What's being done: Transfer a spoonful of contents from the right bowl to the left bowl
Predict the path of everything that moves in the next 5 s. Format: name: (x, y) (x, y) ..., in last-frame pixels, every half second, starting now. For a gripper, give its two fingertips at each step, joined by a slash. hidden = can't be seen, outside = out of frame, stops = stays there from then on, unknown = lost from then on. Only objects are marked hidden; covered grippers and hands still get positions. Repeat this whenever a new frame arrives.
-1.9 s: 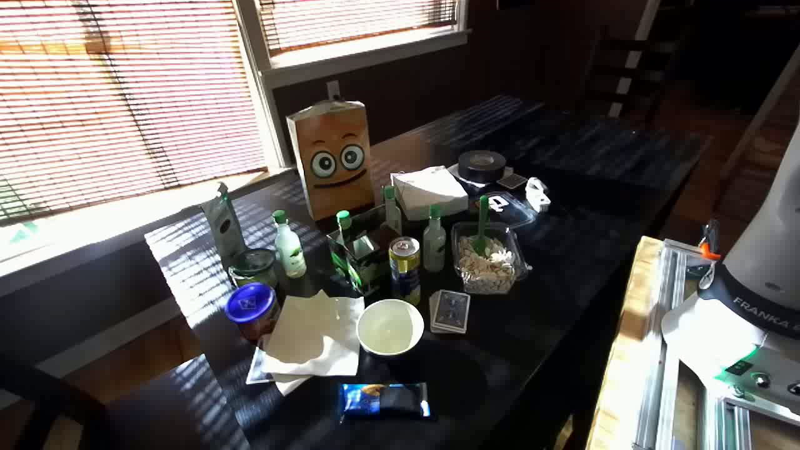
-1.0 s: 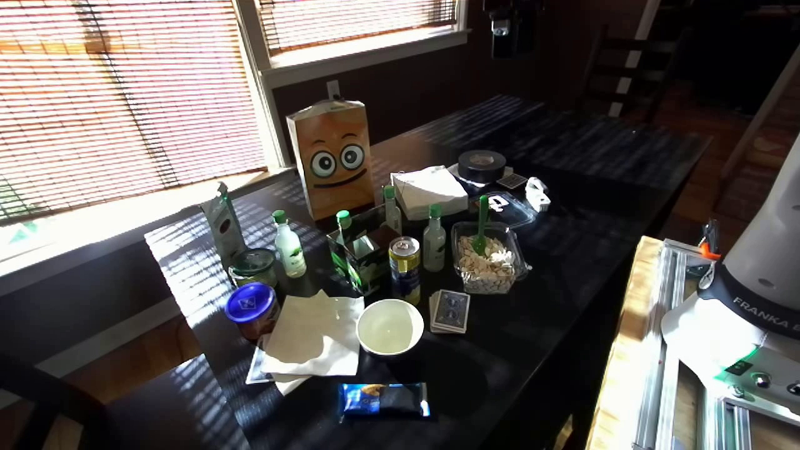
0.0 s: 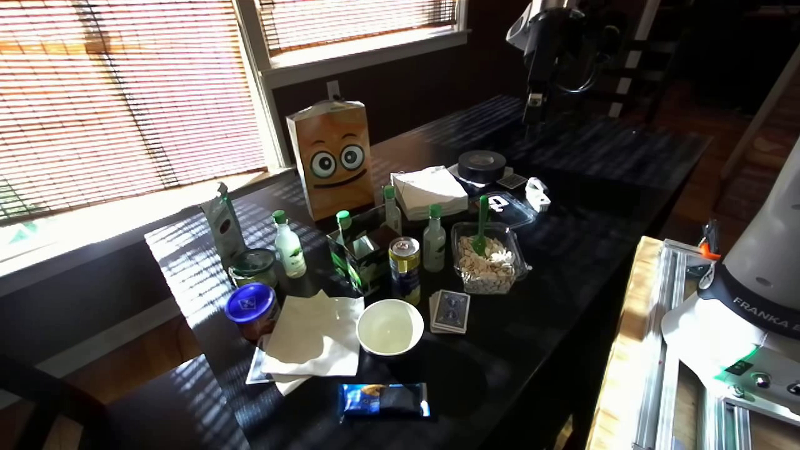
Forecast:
gripper: (533, 143)/(531, 127) (507, 141)/(499, 134) (489, 168)/(483, 162) (491, 179)/(489, 164) (495, 182)/(493, 172) (491, 199)/(491, 187) (487, 206)/(489, 193) (486, 209)/(487, 198) (486, 210)/(487, 200) stops

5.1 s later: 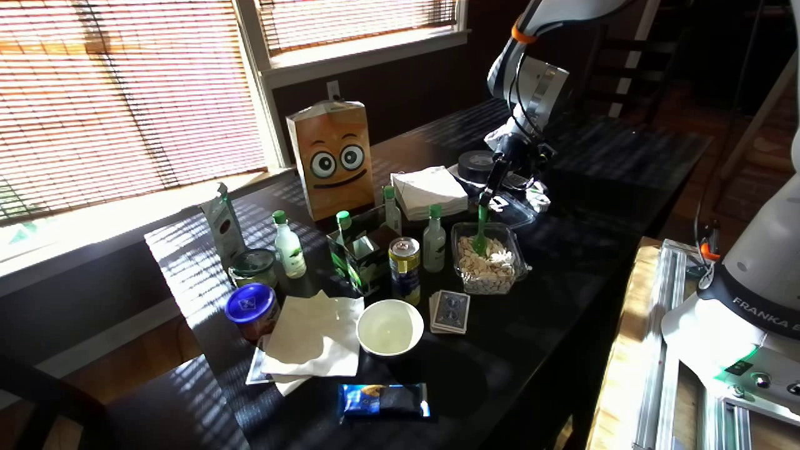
green plastic spoon: (481, 231) (482, 221) (482, 213) (481, 216) (479, 219) (480, 222) (482, 227) (484, 216) (478, 197) (476, 181) (474, 183)
spoonful of cereal: (479, 256) (479, 248) (479, 241) (477, 241) (476, 241) (476, 242) (477, 243) (480, 230) (474, 209) (471, 194) (468, 197)
gripper: (485, 209)/(485, 207) (486, 199)/(486, 198) (489, 189)/(489, 188) (489, 179)/(489, 179) (486, 193)/(486, 193) (481, 206)/(481, 205) (486, 211)/(486, 209) (489, 200)/(488, 197) (484, 184)/(484, 181) (483, 167)/(483, 164) (482, 167)/(482, 163)

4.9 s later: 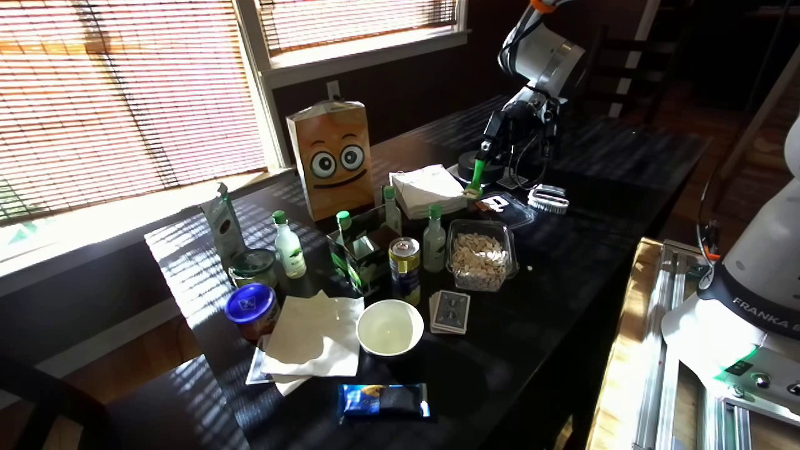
green plastic spoon: (476, 180) (462, 202) (442, 207) (440, 211) (433, 219) (425, 227) (424, 232) (415, 244) (401, 261) (401, 272) (403, 286)
spoonful of cereal: (470, 194) (454, 215) (434, 221) (431, 224) (425, 236) (417, 246) (415, 251) (405, 263) (389, 280) (389, 294) (392, 315)
gripper: (482, 166)/(482, 162) (471, 182)/(470, 178) (449, 187)/(448, 183) (449, 190)/(449, 186) (445, 196)/(444, 192) (434, 203)/(433, 199) (433, 204)/(432, 200) (428, 218)/(427, 215) (417, 230)/(415, 227) (416, 241)/(414, 238) (417, 253)/(415, 251)

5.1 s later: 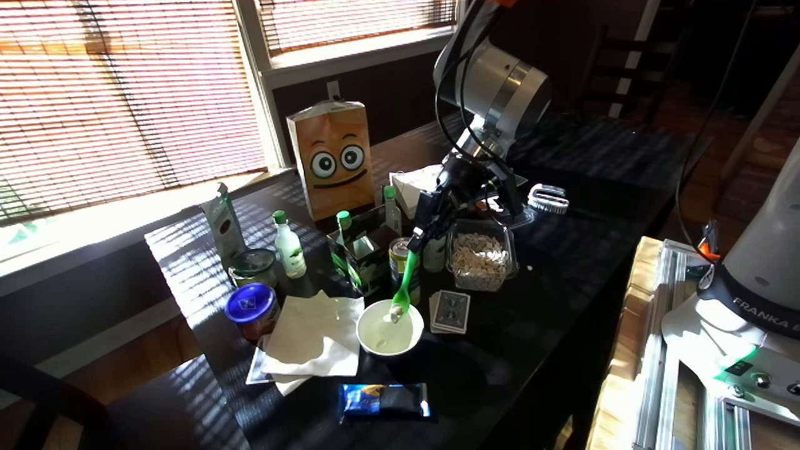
green plastic spoon: (404, 288) (404, 288) (411, 290) (410, 279) (406, 267) (403, 255) (434, 222) (460, 220) (475, 224) (483, 226) (479, 231)
spoonful of cereal: (392, 318) (394, 328) (395, 332) (394, 335) stops
gripper: (417, 253)/(414, 252) (414, 253)/(412, 252) (419, 254)/(417, 254) (421, 247)/(420, 247) (408, 232)/(407, 233) (417, 220)/(416, 219) (454, 190)/(453, 188) (469, 188)/(468, 188) (486, 198)/(486, 197) (494, 192)/(493, 192) (484, 207)/(483, 208)

